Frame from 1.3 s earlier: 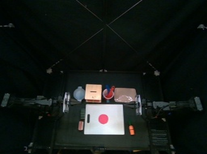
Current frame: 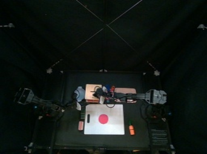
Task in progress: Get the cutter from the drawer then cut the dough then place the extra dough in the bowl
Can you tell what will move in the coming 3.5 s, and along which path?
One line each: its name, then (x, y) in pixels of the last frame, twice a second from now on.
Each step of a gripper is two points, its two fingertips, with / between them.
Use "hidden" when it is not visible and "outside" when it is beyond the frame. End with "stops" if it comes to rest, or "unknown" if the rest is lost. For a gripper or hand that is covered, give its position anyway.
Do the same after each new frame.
left gripper: (88, 104)/(88, 104) (90, 104)/(91, 105) (91, 103)/(93, 104) (91, 102)/(94, 103) (92, 101)/(95, 103) (93, 101)/(95, 102) (93, 102)/(94, 102) (93, 104)/(94, 105)

